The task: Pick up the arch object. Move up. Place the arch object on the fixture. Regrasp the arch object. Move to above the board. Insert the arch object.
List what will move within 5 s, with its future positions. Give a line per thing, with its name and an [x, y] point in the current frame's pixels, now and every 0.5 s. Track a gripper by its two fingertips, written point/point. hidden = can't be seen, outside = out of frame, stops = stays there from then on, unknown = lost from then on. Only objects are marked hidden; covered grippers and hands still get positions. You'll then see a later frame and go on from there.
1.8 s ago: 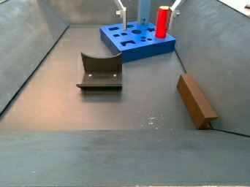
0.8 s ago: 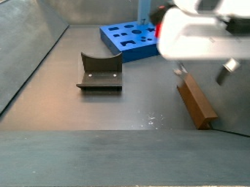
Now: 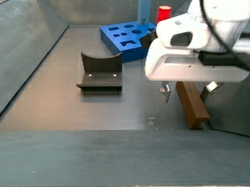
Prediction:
brown arch block: [191, 102] [187, 102] [185, 102] [186, 101] [188, 95] [193, 83] [200, 64] [196, 49] [184, 40] [159, 40] [140, 32]
gripper: [167, 100]/[200, 100] [174, 105]/[188, 106] [173, 106]/[187, 107] [175, 105]/[189, 106] [176, 99]/[191, 99] [180, 86]/[196, 87] [185, 70]/[202, 71] [193, 48]/[212, 49] [170, 45]/[185, 45] [148, 45]/[162, 46] [131, 46]/[144, 47]

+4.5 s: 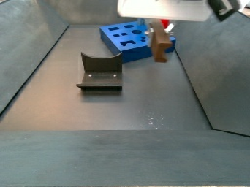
brown arch block: [159, 40] [140, 32] [121, 25] [104, 19] [100, 23] [100, 31] [100, 42] [99, 52] [99, 56] stops
gripper: [148, 45]/[162, 46] [131, 46]/[144, 47] [112, 29]/[126, 30] [97, 18]/[112, 19] [92, 17]/[107, 17] [94, 36]/[108, 36] [94, 59]/[107, 58] [94, 60]/[107, 59] [84, 50]/[113, 50] [80, 27]/[112, 26] [78, 1]/outside

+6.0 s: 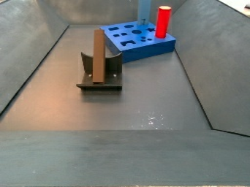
brown arch block: [99, 56] [99, 56] [99, 56] [99, 56] [99, 56] [99, 56] [99, 56] [99, 56] [98, 44] [97, 31] [96, 14]
gripper: outside outside outside outside outside outside [84, 22]/[115, 20] [87, 42]/[115, 40] [93, 39]/[105, 39] [90, 20]/[103, 20] outside

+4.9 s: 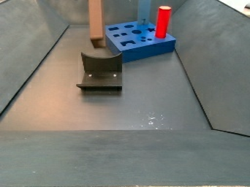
brown arch block: [96, 16] [95, 3] hidden hidden hidden hidden [137, 0] [133, 1] [129, 1] [125, 1] [126, 7]
gripper: [87, 0]/outside outside outside outside outside outside outside outside outside outside outside

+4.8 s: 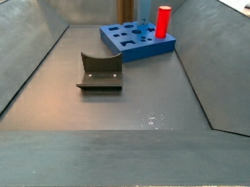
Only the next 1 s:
brown arch block: [125, 2] [127, 15] [132, 18]
gripper: outside outside/[128, 2] [126, 4]/[132, 7]

